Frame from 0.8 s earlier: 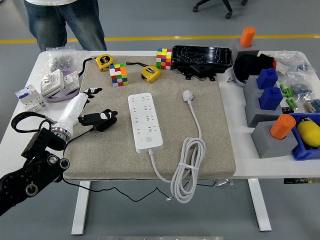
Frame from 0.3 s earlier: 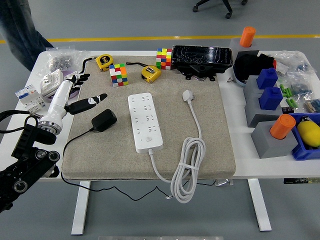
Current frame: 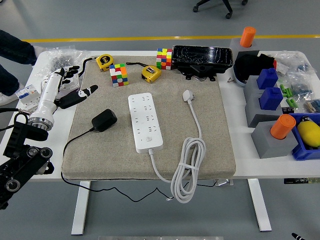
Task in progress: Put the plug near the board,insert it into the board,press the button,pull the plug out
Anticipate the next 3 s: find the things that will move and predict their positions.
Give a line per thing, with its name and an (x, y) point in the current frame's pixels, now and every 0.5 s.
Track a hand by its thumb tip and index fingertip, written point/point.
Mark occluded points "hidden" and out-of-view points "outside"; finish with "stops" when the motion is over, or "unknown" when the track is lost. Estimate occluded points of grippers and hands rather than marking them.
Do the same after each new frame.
left robot hand: (98, 86)/(79, 67) (95, 85)/(77, 65) (94, 82)/(75, 63) (94, 85)/(77, 67) (99, 93)/(82, 76) (97, 92)/(81, 76) (95, 89)/(78, 72)

